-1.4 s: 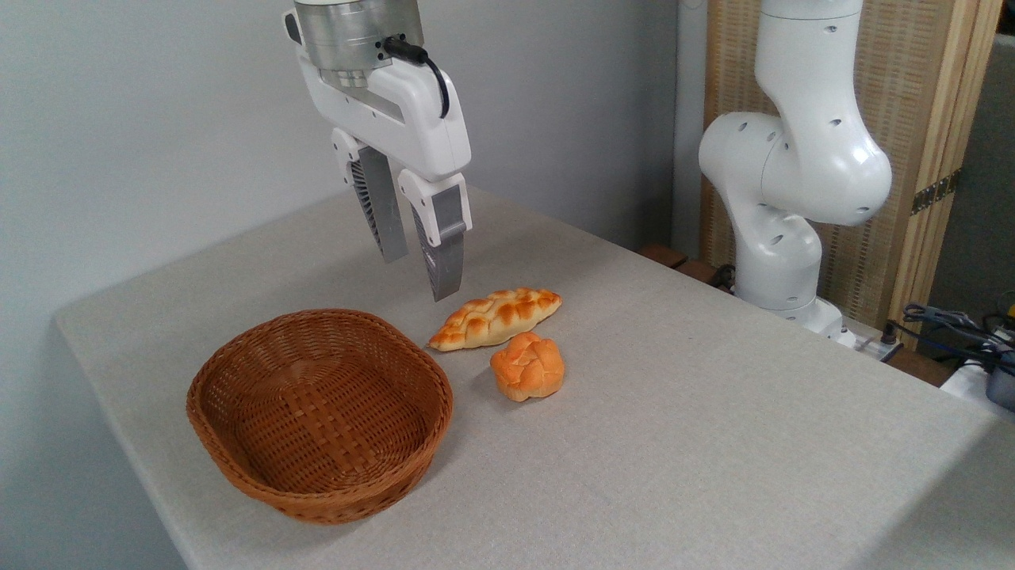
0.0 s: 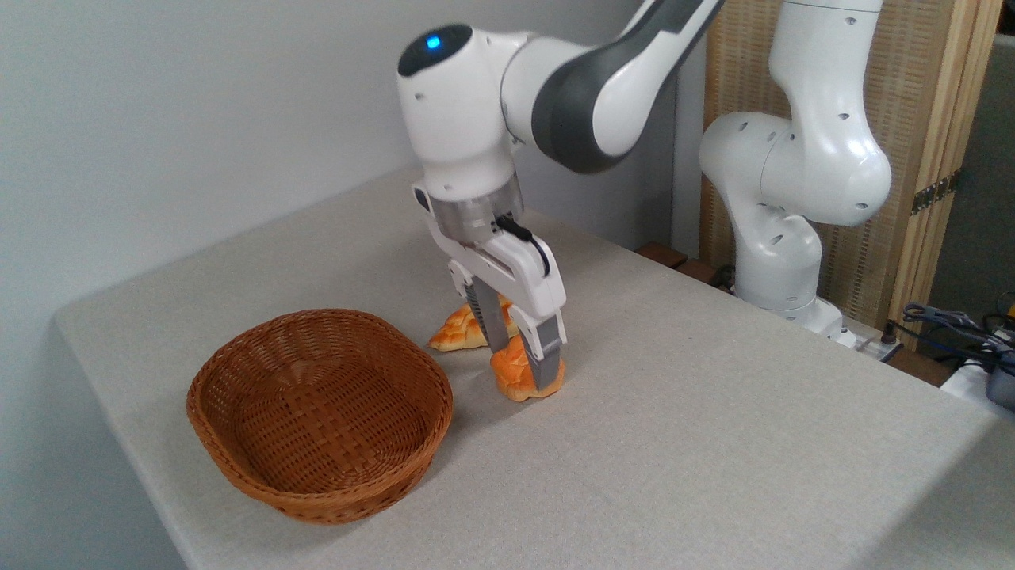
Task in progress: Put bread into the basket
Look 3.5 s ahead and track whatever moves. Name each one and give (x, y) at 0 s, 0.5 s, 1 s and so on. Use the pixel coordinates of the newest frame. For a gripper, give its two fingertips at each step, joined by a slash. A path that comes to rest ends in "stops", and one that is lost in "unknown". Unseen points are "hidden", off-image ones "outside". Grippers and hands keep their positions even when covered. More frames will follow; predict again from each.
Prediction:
round orange bread roll: (528, 367) (470, 367) (411, 366) (353, 407) (344, 430) (338, 443) stops
white gripper with gray fingers: (500, 348)/(544, 386) (448, 348)/(485, 382) (397, 348)/(427, 378) (344, 384)/(369, 417) (336, 394)/(366, 438) (355, 352)/(393, 398) (392, 275)/(440, 316) (398, 264)/(450, 302)

